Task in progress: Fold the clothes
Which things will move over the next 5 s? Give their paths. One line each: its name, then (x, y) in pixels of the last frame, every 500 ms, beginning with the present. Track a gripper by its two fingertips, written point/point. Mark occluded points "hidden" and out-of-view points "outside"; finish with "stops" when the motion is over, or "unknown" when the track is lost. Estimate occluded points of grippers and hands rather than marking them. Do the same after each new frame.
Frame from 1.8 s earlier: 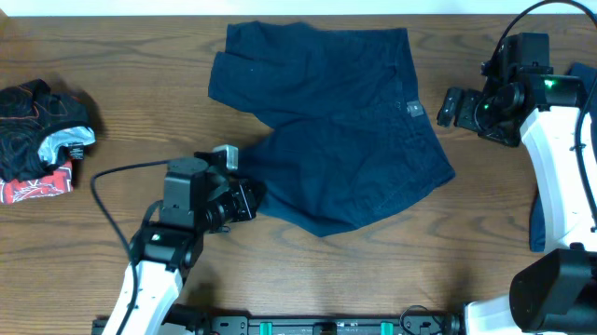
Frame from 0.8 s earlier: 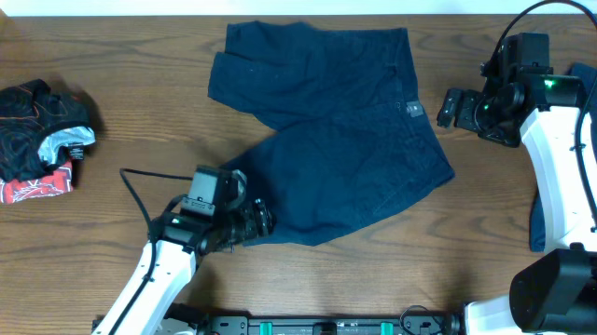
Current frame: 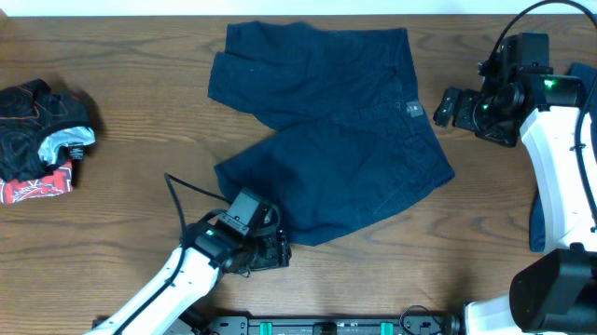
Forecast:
navy blue shorts: (332, 128) (332, 128) (325, 132) (317, 139) (311, 148) (307, 154) (307, 154) (307, 154) (305, 153) (321, 158) (340, 162)
robot's left gripper: (261, 256)/(290, 253) (265, 241)/(289, 234) (270, 234)/(270, 233) (244, 262)/(245, 261) (241, 229)/(271, 217) (244, 217)/(275, 205) (245, 213)/(277, 200) stops
robot's right gripper: (436, 115)/(482, 130) (436, 114)/(481, 128) (436, 114)/(481, 128) (436, 114)/(481, 129) (424, 129)/(469, 142) (383, 190)/(424, 199) (378, 202)/(416, 214) (404, 189)/(439, 210) (399, 207)/(405, 210) (429, 199)/(429, 199) (458, 191)/(458, 191)

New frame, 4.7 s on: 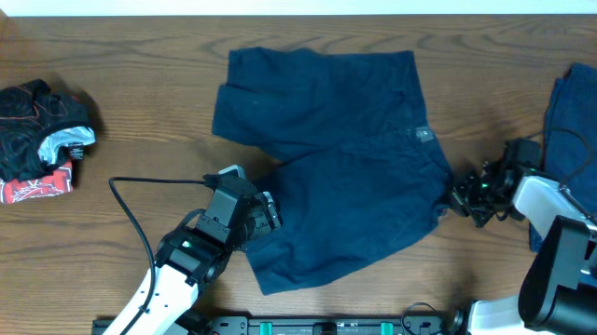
navy blue shorts: (333, 163) (345, 162) (356, 158) (362, 157) (348, 155) (315, 137) (294, 124) (294, 124) (295, 124) (295, 123) (301, 120)
robot's left gripper: (245, 212)/(277, 201) (245, 212)/(277, 201) (246, 213)/(278, 202) (245, 218)/(277, 207) (246, 219)/(279, 208) (247, 219)/(279, 208) (243, 230)/(277, 219) (235, 263)/(268, 241) (225, 262)/(252, 228) (215, 236)/(231, 206) (233, 212)/(233, 211)
robot's right gripper: (444, 199)/(444, 199) (460, 185)/(460, 185) (481, 142)/(481, 142) (478, 155)/(478, 155) (446, 186)/(446, 186) (400, 182)/(400, 182) (383, 159)/(383, 159) (388, 153)/(388, 153) (388, 153)/(388, 153) (388, 153)/(388, 153) (399, 154)/(399, 154)

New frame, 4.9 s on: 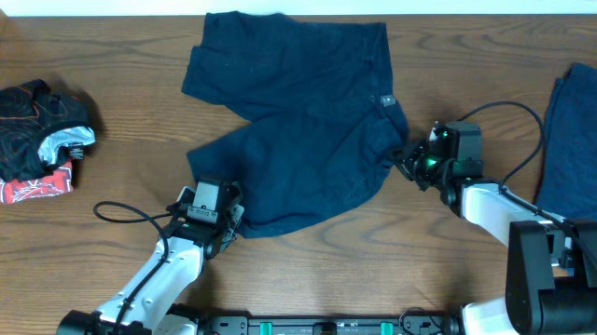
navy blue shorts: (297, 121) (319, 117) (338, 112) (344, 116) (345, 138) (347, 150) (354, 136) (358, 124) (360, 121) (362, 119) (365, 117)
robot's left gripper: (231, 214)/(231, 213) (238, 190)/(239, 189) (245, 182)/(246, 181) (231, 155)/(232, 155) (228, 181)/(229, 181) (228, 184)/(229, 184) (240, 138)/(241, 138) (248, 110)/(249, 110) (250, 92)/(251, 91) (257, 75)/(263, 74) (240, 86)/(283, 79)
robot's right gripper: (392, 153)/(392, 153) (427, 160)/(427, 160) (455, 158)/(455, 158) (470, 141)/(470, 141) (471, 162)/(471, 162) (469, 175)/(469, 175) (475, 162)/(475, 162) (487, 139)/(487, 139) (473, 127)/(473, 127) (477, 110)/(477, 110) (460, 78)/(499, 104)

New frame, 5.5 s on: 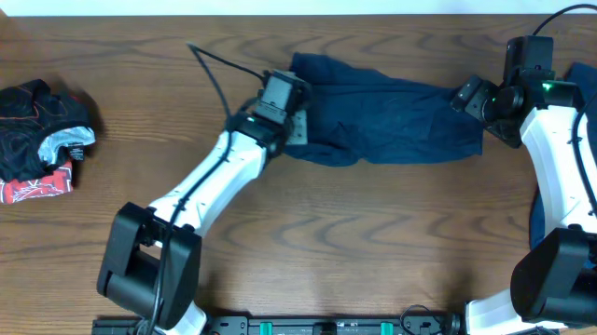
navy blue shorts: (368, 114) (367, 114) (367, 114) (368, 114) (368, 113) (370, 108) (373, 103) (374, 100) (376, 113) (380, 133) (384, 154)
robot's left gripper: (280, 120)/(299, 120) (310, 136)/(328, 138) (315, 107)/(336, 109) (306, 123)/(307, 124) (316, 126)/(317, 126) (304, 80)/(304, 80) (314, 76)/(315, 76) (301, 108)/(302, 108) (303, 150)/(304, 151) (344, 202)/(345, 202) (369, 226)/(369, 226)
robot's right gripper: (459, 101)/(499, 127) (450, 105)/(489, 131) (453, 99)/(492, 126) (458, 102)/(499, 130) (454, 105)/(495, 133) (449, 113)/(490, 141) (449, 112)/(490, 140) (449, 114)/(490, 141) (447, 114)/(487, 141) (449, 114)/(489, 141) (525, 95)/(559, 130)

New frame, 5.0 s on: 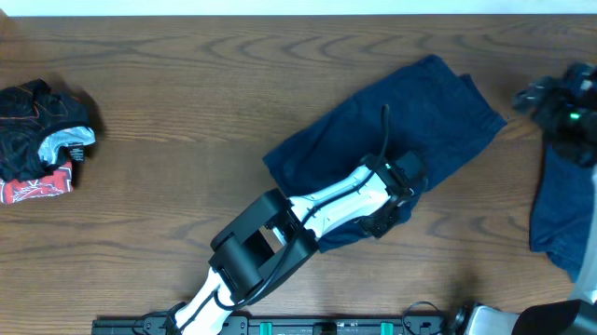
navy blue shorts: (384, 154) (386, 161) (386, 161) (386, 161) (386, 161) (386, 161) (376, 163) (327, 173) (296, 179) stops
robot's left gripper: (369, 226)/(369, 226) (377, 230)/(385, 239) (382, 190)/(391, 200) (348, 113)/(358, 119) (300, 112)/(308, 115) (275, 111)/(282, 114) (271, 119)/(273, 120) (263, 109)/(265, 110) (254, 117)/(257, 118) (269, 176)/(273, 178) (251, 159)/(256, 161)
robot's right gripper: (525, 95)/(559, 130) (558, 99)/(586, 140) (556, 101)/(583, 141) (545, 104)/(571, 142) (527, 126)/(539, 142) (492, 152)/(492, 152) (490, 144)/(490, 144) (413, 118)/(413, 118) (397, 112)/(397, 112) (488, 61)/(493, 64) (439, 88)/(447, 90)

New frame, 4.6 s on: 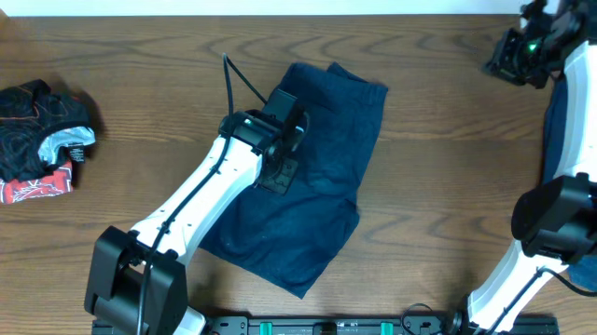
navy blue shorts: (296, 180) (296, 180) (296, 180) (296, 180) (296, 180) (296, 180) (296, 180) (296, 180) (296, 178) (300, 177) (313, 168)
robot's left gripper: (268, 175)/(272, 177) (244, 154)/(249, 155) (195, 135)/(211, 135) (189, 136)/(206, 135) (189, 137)/(207, 136) stops
robot's right gripper: (483, 68)/(486, 70) (427, 97)/(435, 99) (370, 172)/(382, 171) (348, 265)/(378, 256) (312, 279)/(348, 271) (295, 284)/(332, 283) (284, 269)/(322, 276) (283, 275)/(318, 288) (285, 258)/(307, 269) (308, 263)/(308, 263) (333, 244)/(333, 244)

